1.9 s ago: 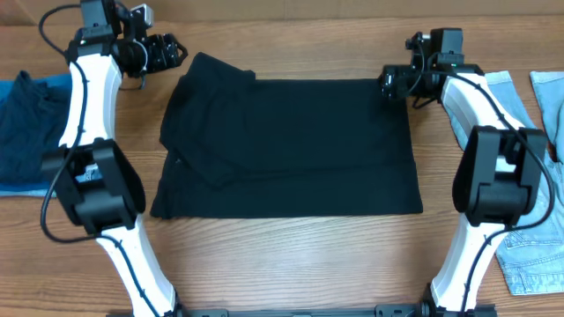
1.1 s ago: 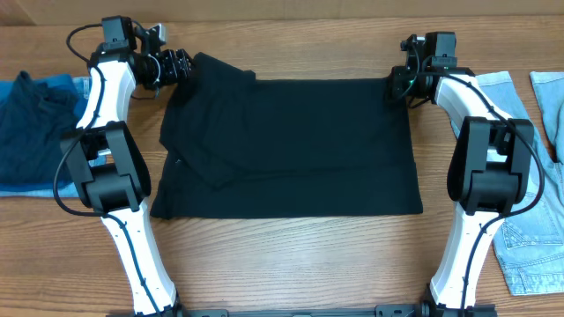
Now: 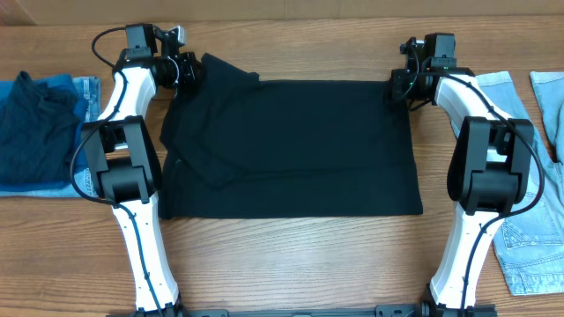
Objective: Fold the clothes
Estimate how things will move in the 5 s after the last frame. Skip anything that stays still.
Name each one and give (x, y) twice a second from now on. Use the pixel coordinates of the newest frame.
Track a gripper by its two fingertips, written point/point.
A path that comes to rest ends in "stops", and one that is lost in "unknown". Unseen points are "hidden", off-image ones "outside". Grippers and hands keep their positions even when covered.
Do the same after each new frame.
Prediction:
black T-shirt: (285, 144) (285, 144) (285, 144) (285, 145) (285, 146) (285, 146) (285, 146) (285, 146) (285, 145) (288, 151) (290, 156)
robot's left gripper: (205, 68)/(205, 68) (200, 58)/(200, 58) (199, 59)/(199, 59) (201, 73)/(201, 73) (196, 72)/(196, 72) (196, 72)/(196, 72) (197, 74)/(197, 74) (197, 74)/(197, 74) (197, 75)/(197, 74) (194, 93)/(195, 93) (190, 103)/(190, 103)
robot's right gripper: (393, 86)/(397, 86) (395, 87)/(395, 88) (397, 88)/(397, 88) (400, 92)/(400, 92) (397, 82)/(405, 84) (398, 74)/(411, 78) (398, 81)/(418, 79) (392, 88)/(409, 86) (396, 85)/(396, 85) (401, 93)/(401, 94) (403, 107)/(403, 108)

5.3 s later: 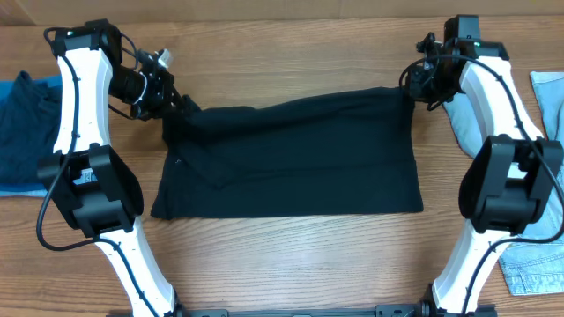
black T-shirt: (291, 158) (290, 161) (288, 164) (287, 166) stops
robot's left gripper: (191, 112)/(191, 112) (189, 118)/(189, 118) (183, 119)/(183, 119) (183, 119)/(183, 119) (183, 120)/(183, 120) (182, 126)/(182, 125) (179, 128)/(179, 128) (184, 130)/(185, 130) (173, 153)/(182, 150) (188, 124)/(191, 123) (217, 121)/(222, 121)
robot's right gripper: (410, 96)/(410, 96) (406, 114)/(414, 116) (403, 107)/(419, 111) (398, 119)/(411, 122) (403, 128)/(403, 128) (405, 146)/(405, 146) (413, 153)/(427, 155) (412, 146)/(422, 148) (412, 145)/(421, 147) (404, 127)/(415, 130) (381, 145)/(392, 147)

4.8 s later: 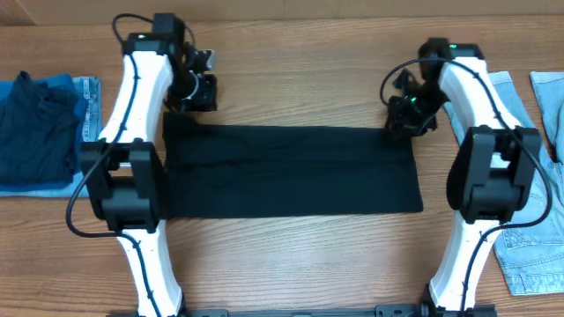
robot's left gripper: (211, 108)/(216, 108) (216, 148)/(221, 148) (212, 163)/(221, 162) (219, 152)/(220, 152) (182, 165)/(191, 163) (172, 176)/(183, 173) (188, 177)/(189, 176) (218, 178)/(219, 178) (225, 198)/(228, 197) (201, 203)/(209, 202) (197, 140)/(208, 139)
robot's right gripper: (387, 136)/(397, 138) (387, 152)/(398, 154) (388, 173)/(400, 175) (389, 172)/(402, 173) stops

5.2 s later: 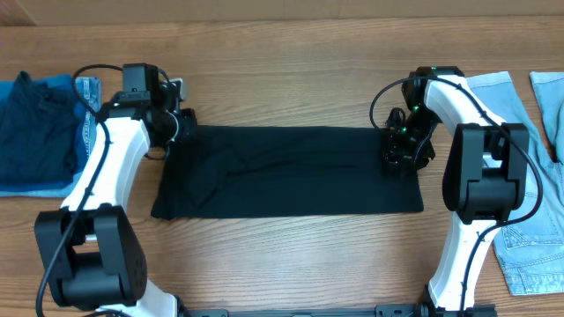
black T-shirt: (287, 171) (287, 171) (286, 172) (285, 173) (285, 173) (285, 173) (286, 171) (308, 167) (295, 168) (283, 169) (278, 170)
robot's left gripper: (189, 133)/(200, 132) (188, 156)/(197, 154) (185, 170)/(190, 168) (177, 149)/(183, 147) stops
robot's right gripper: (388, 174)/(404, 176) (388, 174)/(404, 176) (388, 174)/(404, 176) (408, 145)/(436, 154) (394, 161)/(421, 173) (390, 162)/(404, 169) (395, 163)/(396, 163) (429, 143)/(429, 143) (369, 149)/(369, 149) (330, 155)/(330, 155) (312, 157)/(312, 157)

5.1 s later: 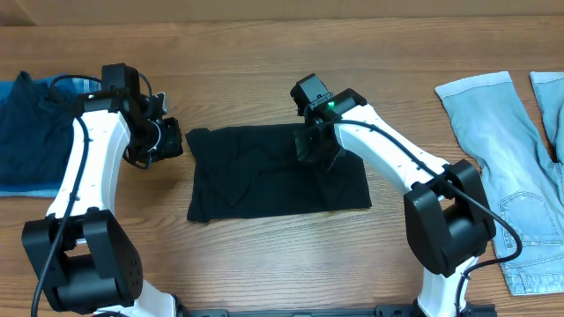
black T-shirt: (277, 170) (276, 170) (275, 171) (275, 171) (275, 171) (275, 171) (275, 171) (275, 171) (276, 171) (256, 171) (212, 164)
robot's left gripper: (176, 153)/(182, 151) (176, 153)/(182, 151) (177, 153)/(183, 151) (176, 153)/(183, 151) (176, 153)/(183, 151) (176, 153)/(183, 151) (175, 153)/(184, 151) (175, 156)/(200, 150) (196, 167)/(216, 164) (203, 171)/(203, 171) (126, 153)/(126, 153)
robot's right gripper: (311, 157)/(312, 157) (289, 158)/(301, 157) (285, 161)/(300, 157) (319, 175)/(336, 175) (318, 186)/(328, 186) (280, 221)/(289, 217) (304, 155)/(315, 153) (374, 142)/(386, 143) stops

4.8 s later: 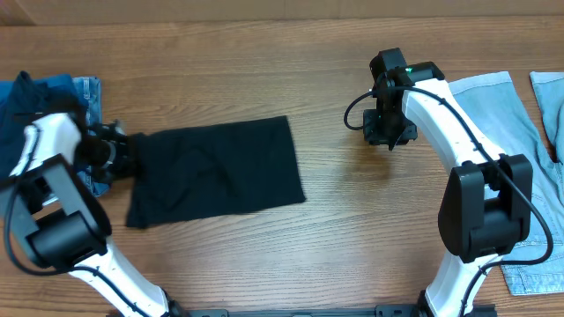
black T-shirt: (216, 171) (204, 151) (250, 159) (251, 160) (252, 160) (249, 158) stops
robot's left gripper: (147, 172)/(147, 172) (182, 114)/(182, 114) (261, 131)/(265, 131) (250, 151)/(266, 152) (246, 145)/(262, 148) (216, 98)/(236, 105) (222, 112)/(242, 120) (223, 115)/(242, 122) (225, 115)/(245, 123) (236, 122)/(256, 129) (252, 134)/(255, 135)
robot's right gripper: (377, 142)/(390, 143) (378, 143)/(390, 144) (378, 144)/(391, 145) (378, 144)/(391, 145) (372, 145)/(385, 146) (303, 137)/(323, 134) (276, 131)/(299, 125) (285, 138)/(303, 136) (295, 133)/(318, 132) stops

